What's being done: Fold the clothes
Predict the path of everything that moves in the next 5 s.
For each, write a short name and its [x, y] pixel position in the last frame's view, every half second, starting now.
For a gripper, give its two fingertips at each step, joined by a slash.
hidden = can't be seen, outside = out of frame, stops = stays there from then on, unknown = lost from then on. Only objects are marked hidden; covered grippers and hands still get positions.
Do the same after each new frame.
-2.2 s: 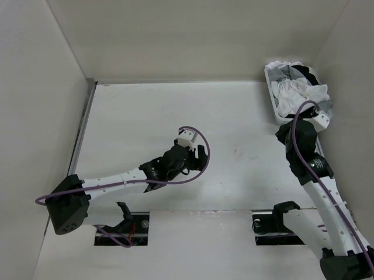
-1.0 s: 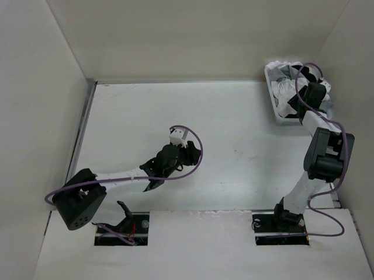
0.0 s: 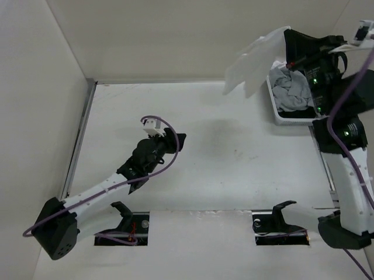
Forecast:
white tank top: [255, 64] [225, 148] [214, 160] [209, 149] [209, 149] [207, 149] [201, 151] [196, 153] [196, 153] [195, 150] [194, 147]
robot's left gripper: [176, 134]/[185, 134] [150, 129]/[157, 126] [161, 147]/[169, 145] [171, 173]/[179, 172] [182, 185]/[189, 184] [183, 184]/[185, 184] [157, 172]/[159, 171] [157, 176]/[159, 175] [158, 176]/[159, 175] [153, 135]/[155, 135] [141, 111]/[143, 110]
robot's right gripper: [288, 28]/[288, 28] [225, 88]/[225, 88] [211, 102]/[212, 102] [225, 116]/[225, 116] [228, 134]/[228, 134] [231, 138]/[234, 139] [229, 159]/[234, 161] [229, 168]/[231, 169] [228, 169]/[228, 169] [236, 140]/[236, 140] [255, 119]/[255, 119]

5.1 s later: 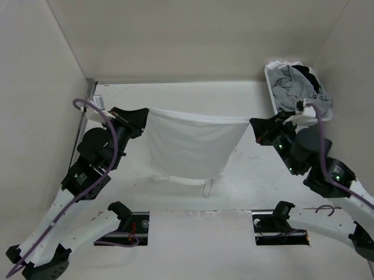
white tank top: [194, 146] [194, 111] [194, 126] [191, 152] [185, 158] [185, 146] stops
robot's left gripper: [146, 109]/[147, 108] [149, 76]/[151, 75] [151, 98]/[153, 97] [152, 160]/[153, 159] [143, 148]/[144, 147] [134, 130]/[140, 123] [145, 160]/[152, 155] [146, 169]/[151, 165] stops
robot's right gripper: [251, 117]/[251, 117] [239, 75]/[239, 75] [243, 105]/[243, 105] [229, 176]/[229, 176] [228, 148]/[228, 148] [214, 112]/[217, 114] [226, 147]/[226, 147] [229, 158]/[232, 159] [226, 161]/[231, 163] [223, 161]/[226, 163] [222, 162]/[222, 162]

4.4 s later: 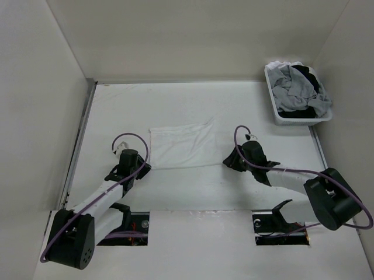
white tank top: [186, 146] [185, 146] [186, 160] [187, 166] [190, 160] [190, 161] [189, 164] stops
robot's left gripper: [148, 167]/[149, 165] [148, 168]/[149, 166] [147, 155]/[149, 154] [139, 151]/[141, 150] [152, 138]/[154, 137] [150, 136]/[152, 135] [147, 153]/[148, 152] [143, 168]/[146, 165] [155, 161]/[158, 159] [155, 153]/[158, 150] [154, 150]/[156, 148]
robot's right gripper: [223, 161]/[227, 163] [222, 162]/[222, 162] [225, 154]/[225, 154] [234, 155]/[234, 155] [230, 141]/[230, 141] [228, 144]/[228, 144] [223, 168]/[223, 168] [226, 177]/[226, 177] [219, 163]/[219, 163] [222, 154]/[222, 154] [224, 149]/[224, 149]

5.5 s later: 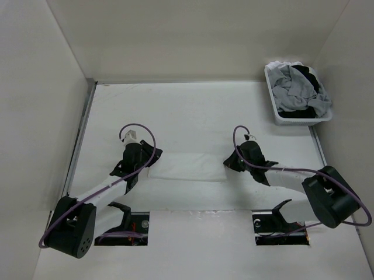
white tank top: [188, 167] [188, 167] [189, 167] [196, 167] [192, 166] [188, 165] stops
robot's left gripper: [158, 152]/[161, 150] [158, 152]/[160, 150] [158, 152]/[161, 150] [171, 154]/[175, 152] [168, 147]/[171, 145] [154, 141]/[157, 139] [161, 145]/[164, 143] [176, 166]/[179, 165] [170, 171]/[173, 170] [159, 164]/[163, 162] [139, 159]/[149, 153]
robot's right gripper: [224, 162]/[224, 162] [223, 157]/[228, 160] [220, 166]/[220, 166] [233, 161]/[233, 161] [214, 149]/[214, 149] [176, 157]/[178, 157] [184, 163]/[184, 163] [188, 159]/[188, 159] [197, 154]/[197, 154] [199, 147]/[201, 148] [230, 118]/[237, 121]

